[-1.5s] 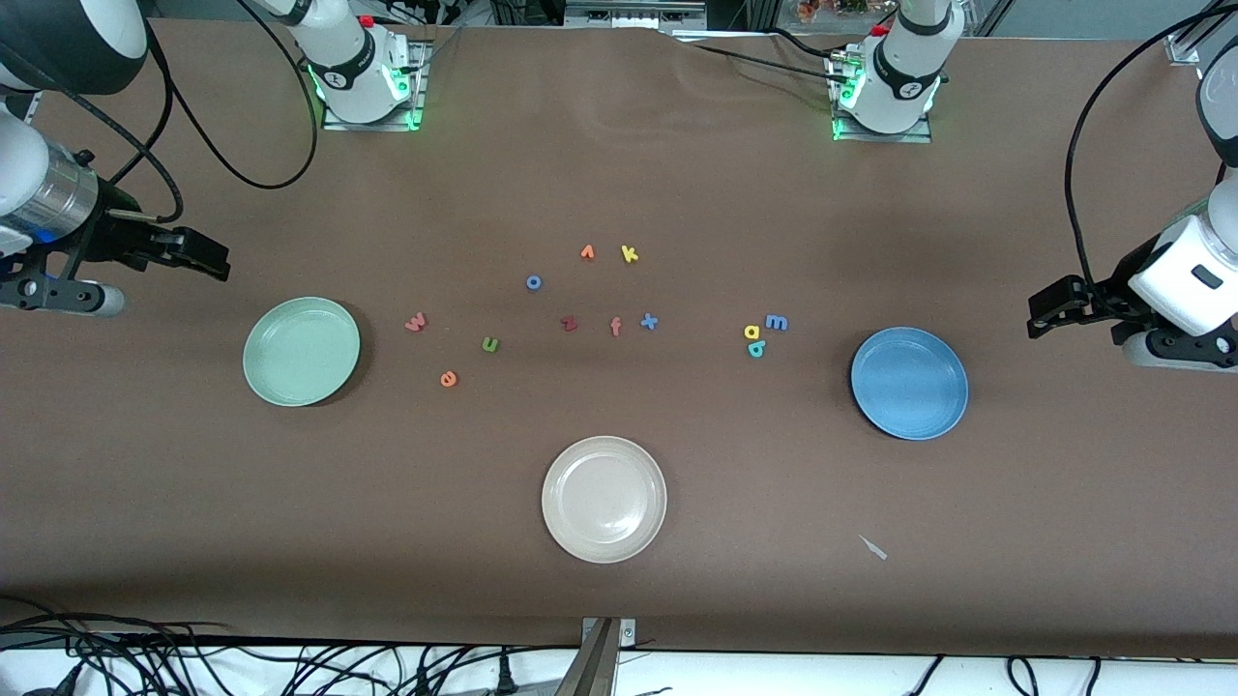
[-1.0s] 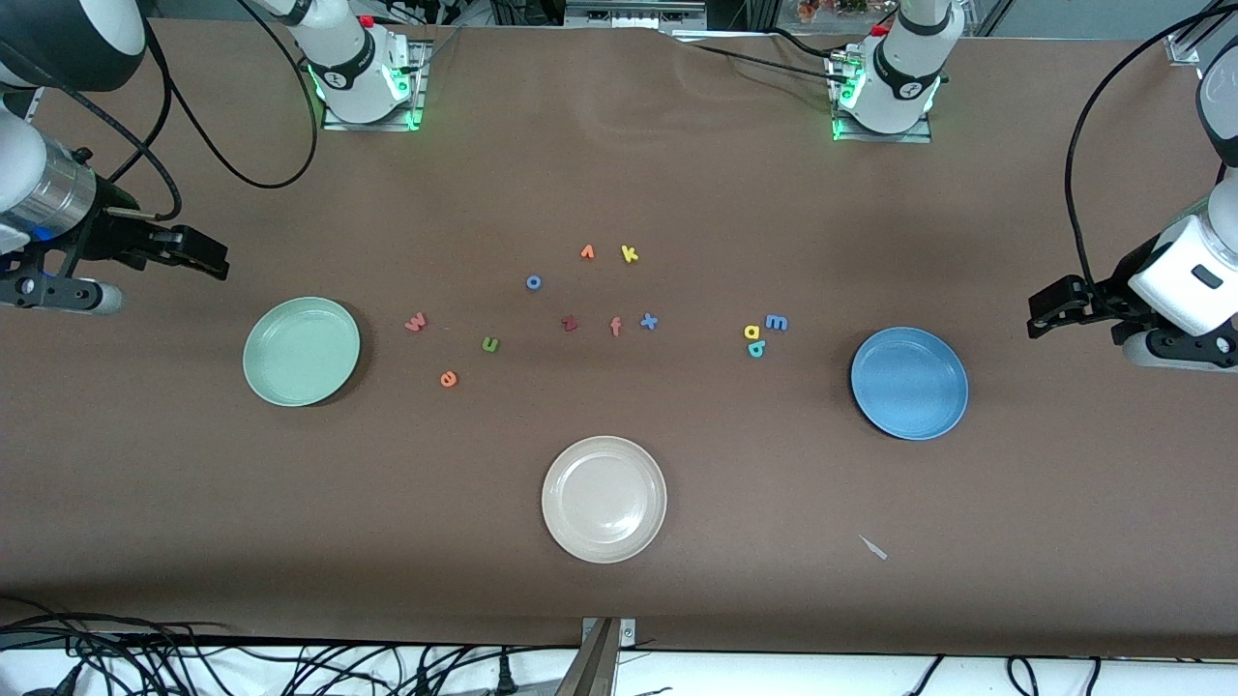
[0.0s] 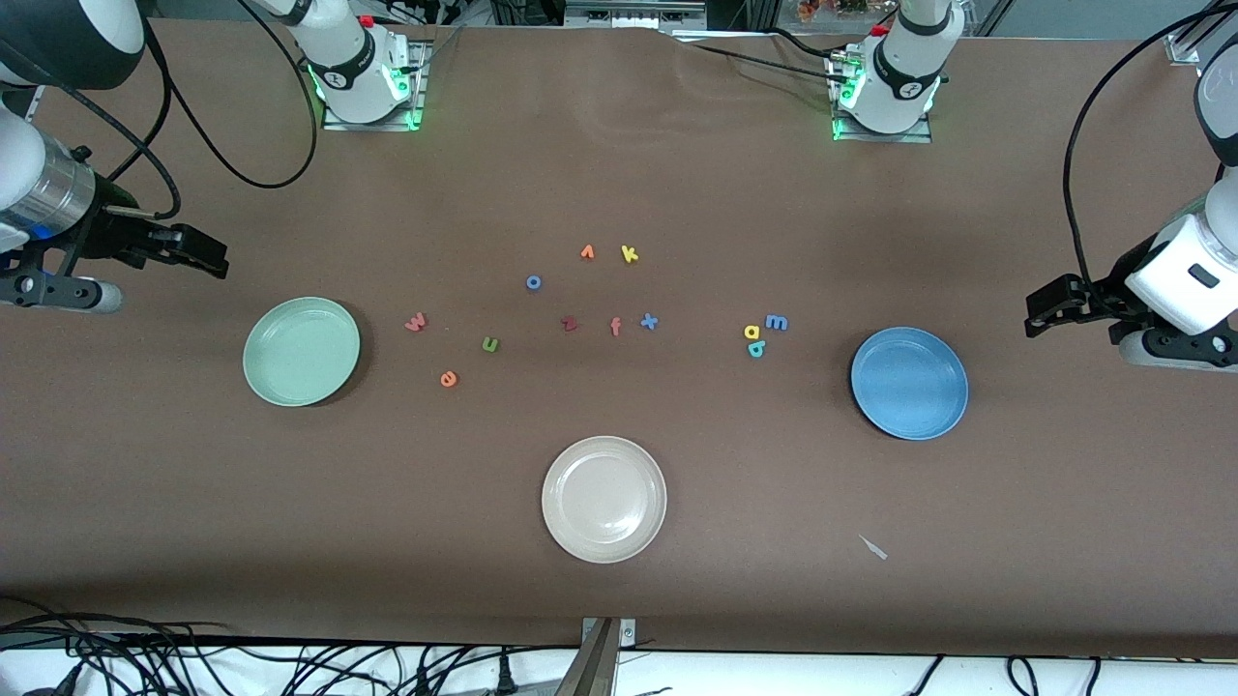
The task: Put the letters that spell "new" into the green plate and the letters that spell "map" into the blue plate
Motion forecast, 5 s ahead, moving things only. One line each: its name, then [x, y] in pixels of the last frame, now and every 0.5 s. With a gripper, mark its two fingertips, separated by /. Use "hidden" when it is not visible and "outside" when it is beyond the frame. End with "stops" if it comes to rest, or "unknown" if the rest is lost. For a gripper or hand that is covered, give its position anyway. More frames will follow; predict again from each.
robot's left gripper: [1029, 328]/[1106, 335] [1018, 309]/[1091, 316] [1018, 299]/[1091, 306] [1025, 293]/[1099, 299] stops

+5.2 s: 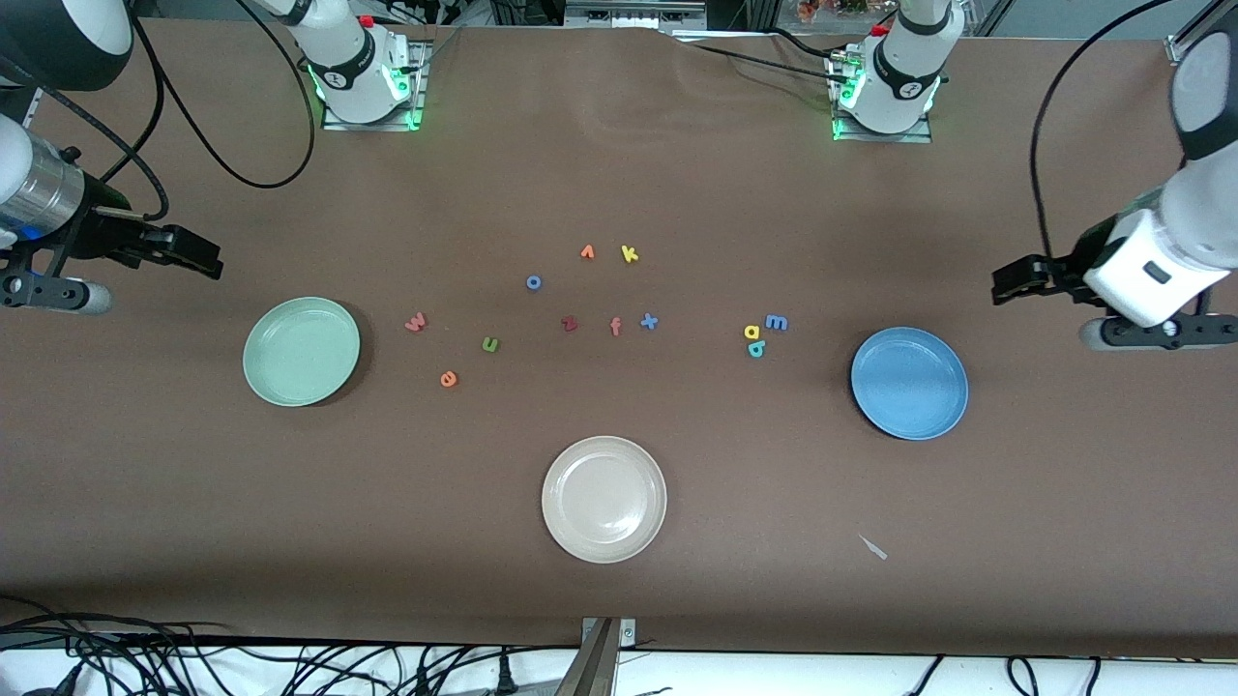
robot's left gripper: [998, 296]/[1071, 294] [896, 318]/[962, 302] [837, 351]/[886, 319] [802, 361]/[828, 319] [781, 342]/[795, 307] [773, 332]/[785, 300] [772, 335]/[783, 303] [770, 336]/[779, 308] [768, 339]/[776, 314] [770, 336]/[774, 324] [783, 342]/[789, 330]
robot's right gripper: [144, 262]/[216, 272] [145, 262]/[218, 272] [163, 269]/[235, 277] [249, 304]/[311, 310] [295, 319]/[350, 334] [359, 304]/[404, 328] [382, 298]/[419, 326] [400, 304]/[432, 334] [403, 307]/[431, 332] [407, 312]/[427, 330] [410, 316]/[425, 329]

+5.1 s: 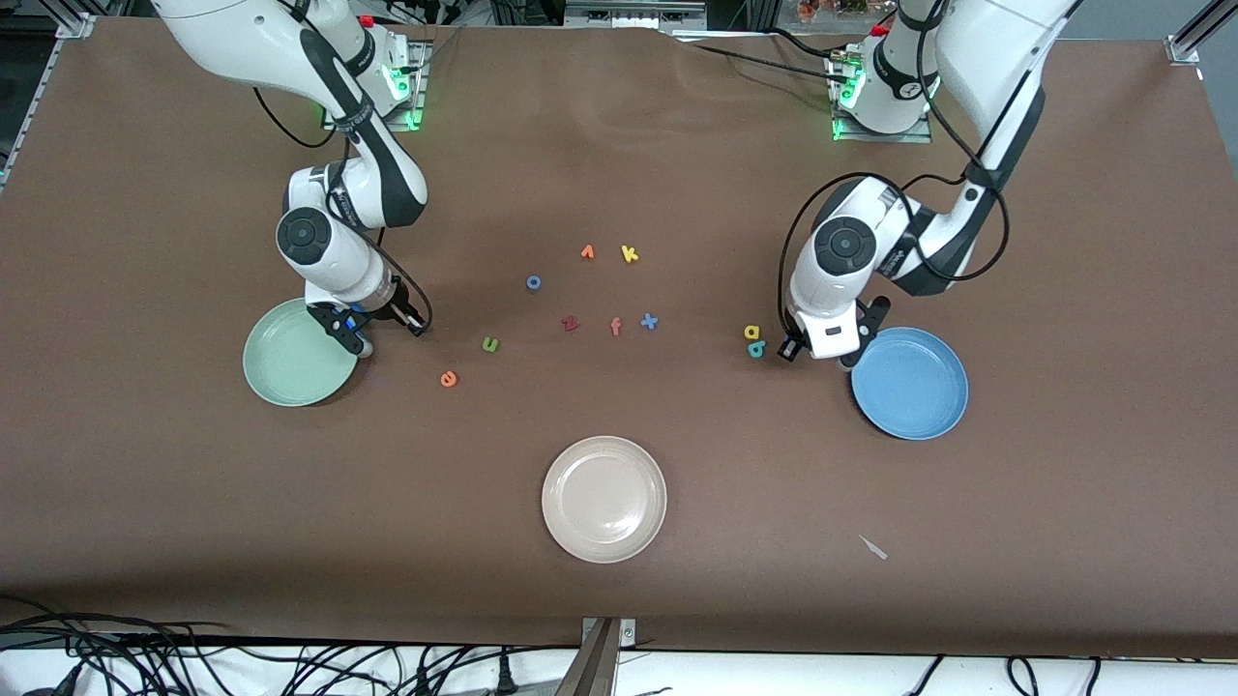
pink-red letter w: [414, 323] [409, 323] [356, 325] [314, 329] [321, 333] hidden [321, 333] stops
robot's left gripper: [790, 347]/[797, 335] [831, 362]/[841, 351] [886, 366]/[898, 357] [919, 371]/[932, 364] [902, 398]/[926, 385] [897, 406]/[941, 382] [843, 393]/[883, 362] [746, 358]/[788, 332] [731, 343]/[773, 324] [729, 339]/[766, 323] [735, 338]/[760, 327]
robot's right gripper: [413, 319]/[422, 328] [411, 321]/[420, 330] [336, 327]/[348, 333] [297, 327]/[318, 334] [282, 321]/[331, 338] [365, 309]/[409, 334] [432, 314]/[476, 337] [462, 321]/[504, 343] [466, 326]/[507, 346] [481, 332]/[505, 343] [488, 336]/[499, 341]

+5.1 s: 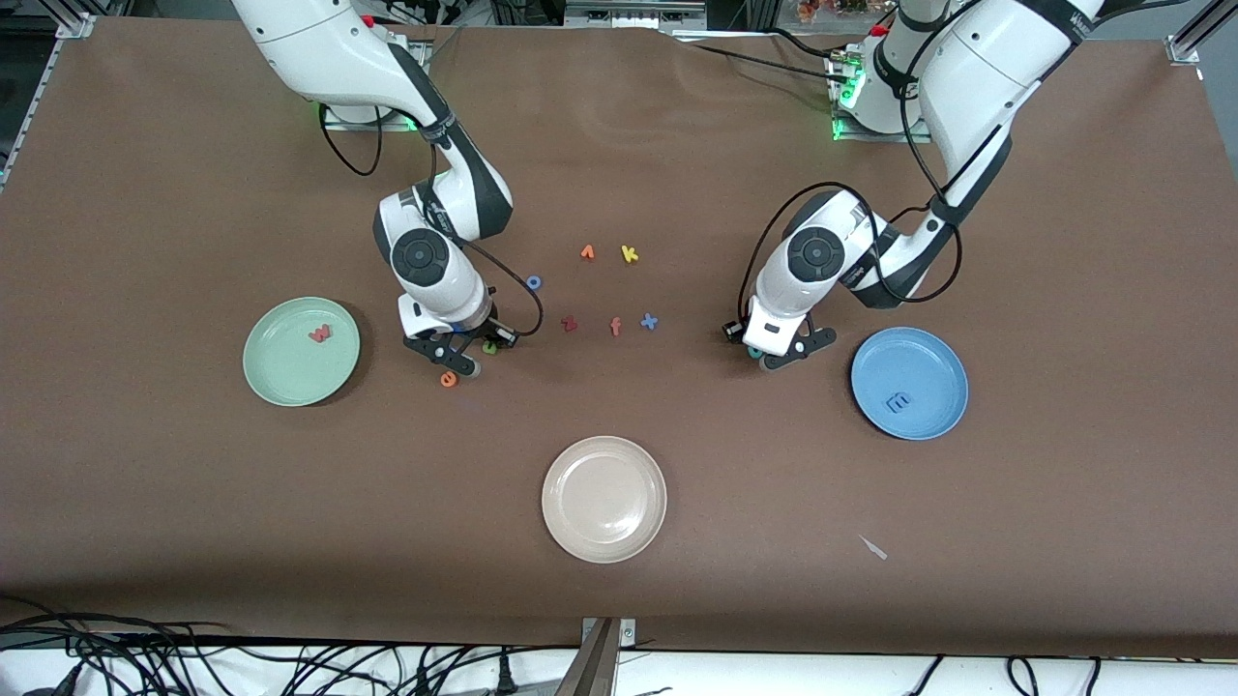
green letter n: [489, 344] [442, 348] hidden hidden hidden hidden hidden hidden [304, 350] [304, 350] hidden
robot's left gripper: [737, 337]/[758, 328] [741, 337]/[755, 330] [759, 349]/[773, 342] [826, 366]/[840, 357] [889, 375]/[905, 368] [891, 379]/[918, 368] [837, 383]/[881, 360] [760, 368]/[803, 342] [740, 368]/[782, 346] [732, 366]/[771, 345] [737, 363]/[762, 349]
robot's right gripper: [489, 337]/[500, 342] [445, 336]/[457, 342] [350, 337]/[364, 341] [293, 338]/[308, 341] [299, 340]/[349, 352] [361, 356]/[409, 372] [411, 364]/[456, 382] [425, 367]/[466, 384] [437, 372]/[461, 382] [442, 375]/[456, 381] [416, 371]/[430, 376]

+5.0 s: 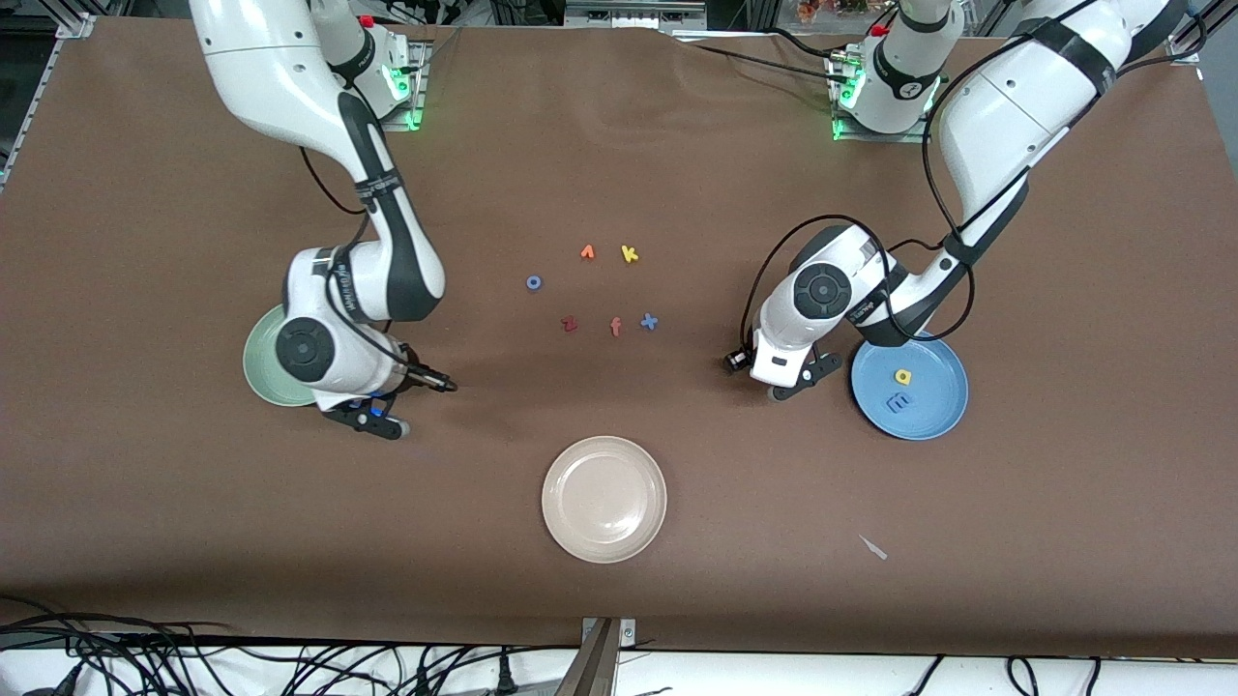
robot's left gripper: [737, 363]/[762, 349] [742, 363]/[759, 353] [810, 372]/[827, 360] [888, 365]/[907, 354] [863, 368]/[894, 352] [909, 389]/[959, 361] [987, 368]/[1050, 346] [1031, 332]/[1096, 319] [1070, 324]/[1138, 314] [1069, 321]/[1149, 325] [1053, 312]/[1134, 320]
robot's right gripper: [420, 372]/[434, 377] [339, 356]/[354, 359] [303, 341]/[330, 345] [287, 343]/[340, 348] [287, 328]/[343, 331] [263, 317]/[324, 314] [202, 286]/[269, 280] [138, 258]/[210, 255] [148, 259]/[220, 256] stops

